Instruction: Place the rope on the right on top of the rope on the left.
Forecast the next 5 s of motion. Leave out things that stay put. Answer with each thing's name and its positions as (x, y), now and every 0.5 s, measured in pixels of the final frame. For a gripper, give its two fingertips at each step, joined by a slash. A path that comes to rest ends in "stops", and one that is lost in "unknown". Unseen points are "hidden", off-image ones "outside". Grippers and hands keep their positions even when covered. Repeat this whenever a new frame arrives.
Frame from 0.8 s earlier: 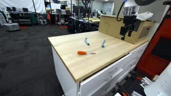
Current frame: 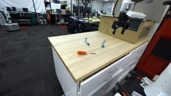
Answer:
gripper: (121, 34)/(114, 34) (116, 35)/(108, 34) (116, 35)/(107, 34) (116, 35)/(107, 34) (115, 35)/(107, 34) (112, 34)/(105, 34) (109, 37)/(102, 37) (108, 39)/(101, 39) (107, 42)/(101, 41) (106, 43)/(100, 42) (105, 44)/(102, 43)

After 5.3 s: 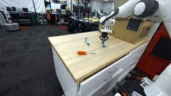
blue rope with frayed end: (103, 43) (103, 42) (103, 39) (98, 37) (95, 36) (93, 35) (92, 35) (89, 37) (87, 38) (86, 40) (85, 41)
gripper: (103, 44)/(103, 43) (103, 42)/(102, 42) (102, 38)/(102, 38) (97, 36)/(97, 36) (94, 36)/(94, 36) (94, 35)/(94, 36) (93, 36)/(93, 36) (89, 37)/(89, 38) (88, 39)/(88, 39) (87, 40)/(87, 40) (86, 39)/(87, 40)

